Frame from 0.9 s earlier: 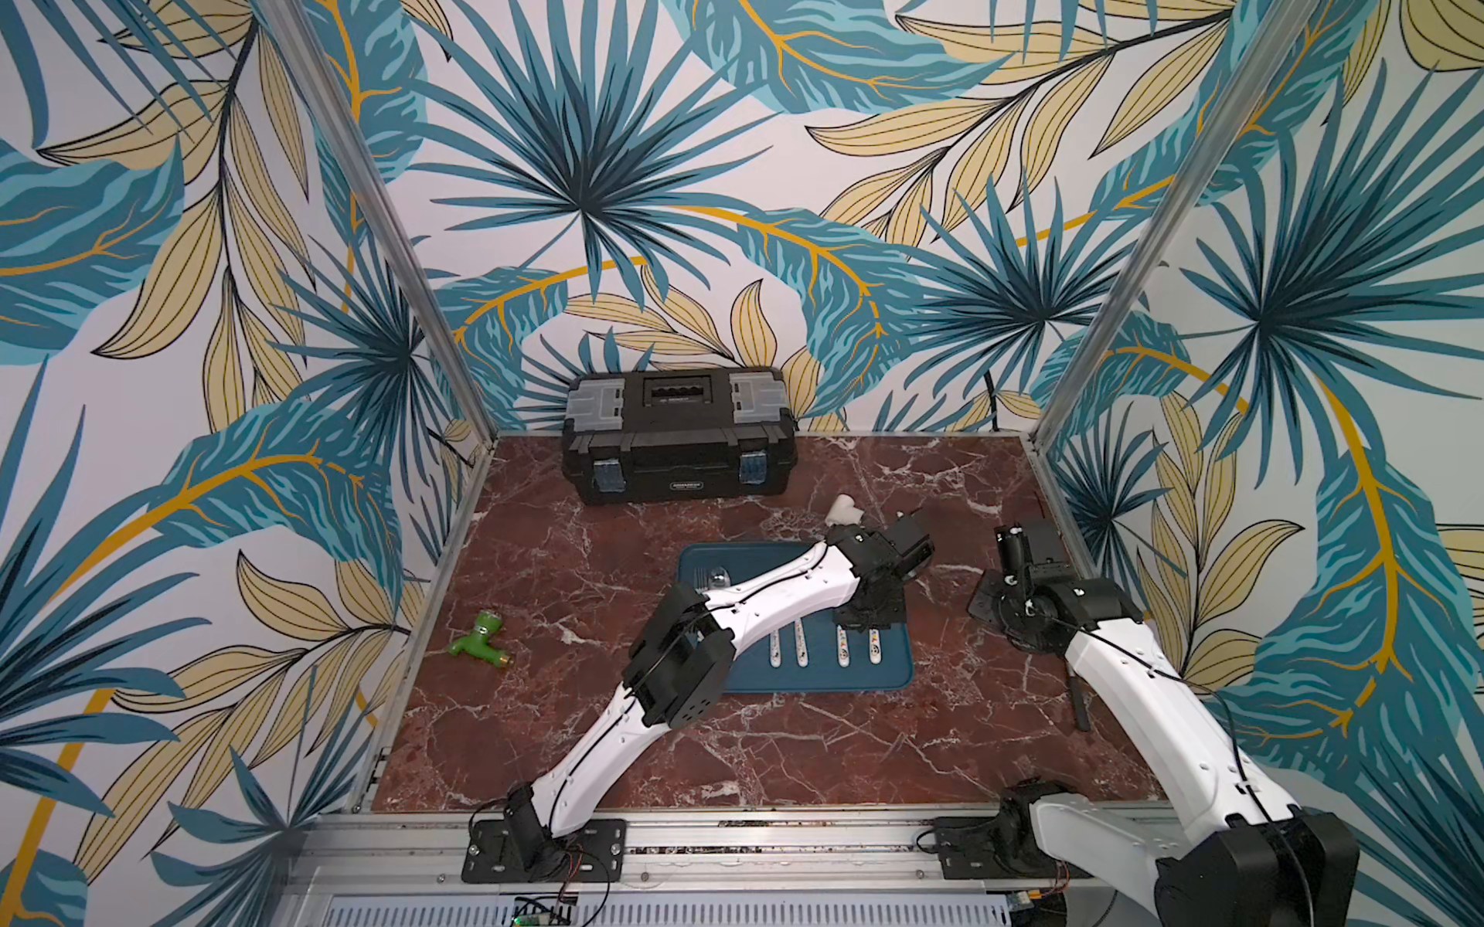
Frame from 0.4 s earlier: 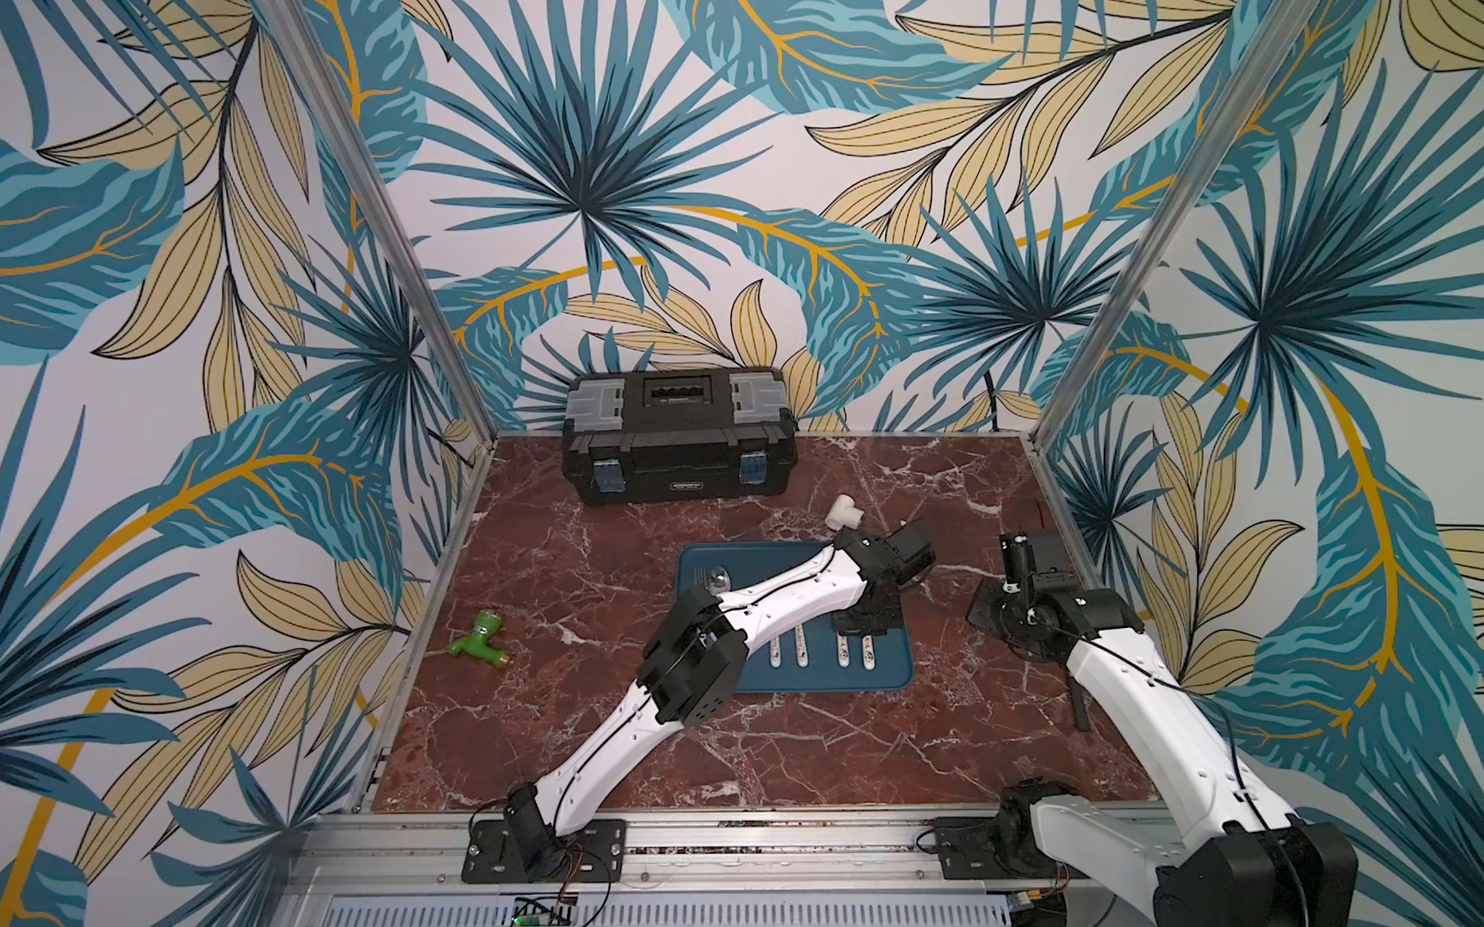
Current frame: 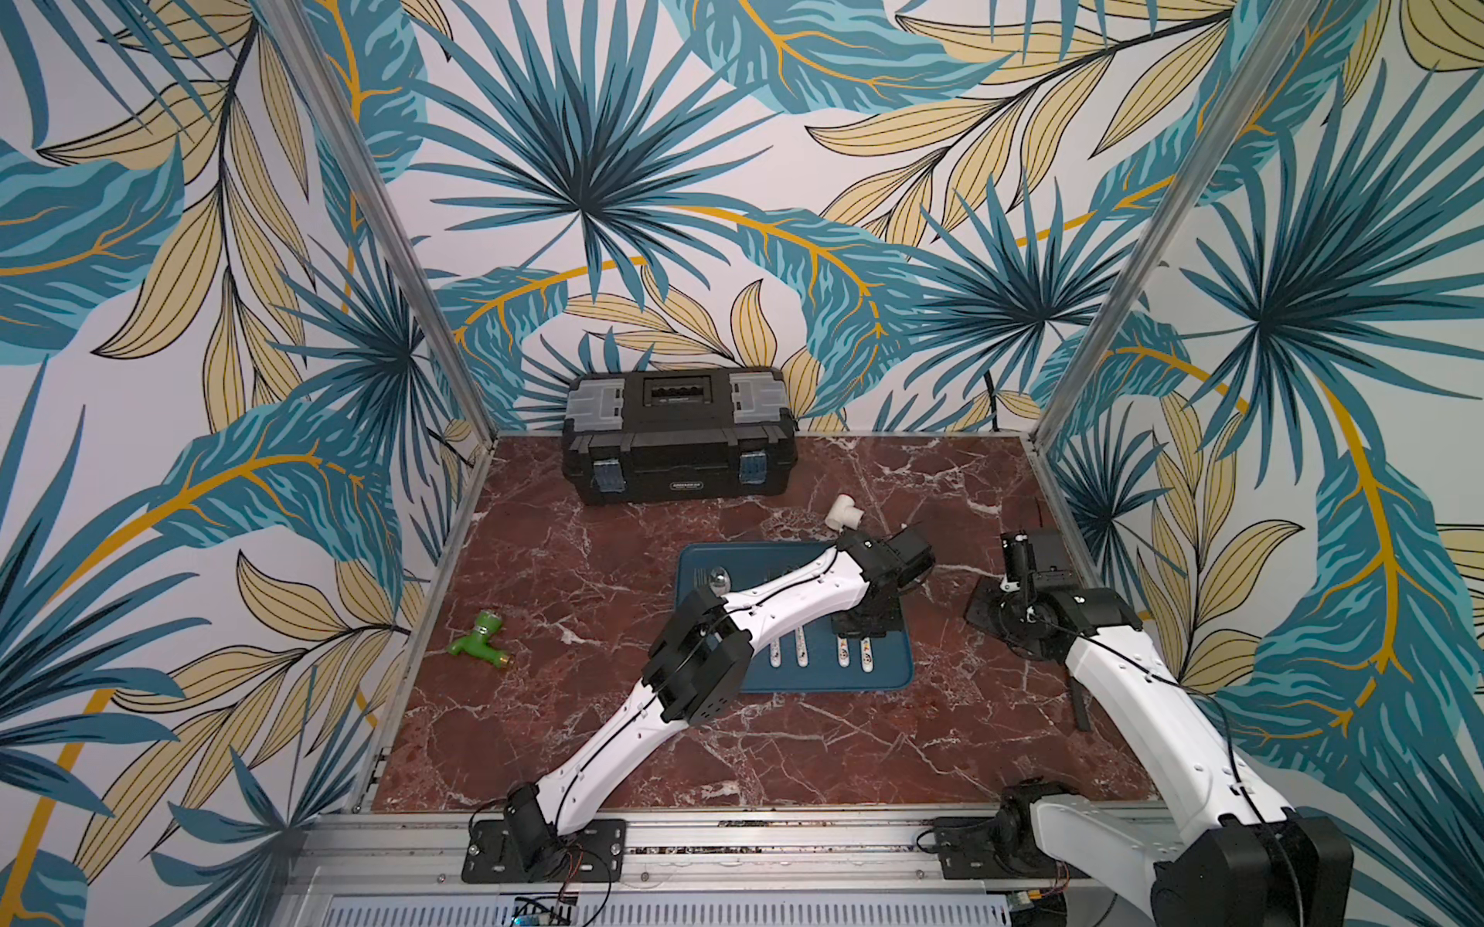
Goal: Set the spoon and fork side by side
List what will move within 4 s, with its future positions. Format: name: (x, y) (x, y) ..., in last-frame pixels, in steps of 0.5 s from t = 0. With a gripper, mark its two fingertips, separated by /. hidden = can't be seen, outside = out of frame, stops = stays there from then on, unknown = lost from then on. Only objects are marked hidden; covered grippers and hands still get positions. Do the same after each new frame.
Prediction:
robot's left gripper: (864, 634)/(870, 633) (865, 632)/(871, 632) (860, 629)/(878, 627) (853, 620)/(886, 620) (737, 536)/(809, 551) (565, 539)/(637, 540) (530, 557)/(592, 553) (550, 560)/(608, 558) (566, 554)/(623, 559)
robot's right gripper: (977, 611)/(988, 616) (973, 611)/(988, 618) (971, 610)/(987, 618) (972, 610)/(989, 619) (963, 592)/(1021, 621) (907, 549)/(964, 562) (880, 534)/(937, 530) (926, 560)/(983, 558) (919, 558)/(974, 555)

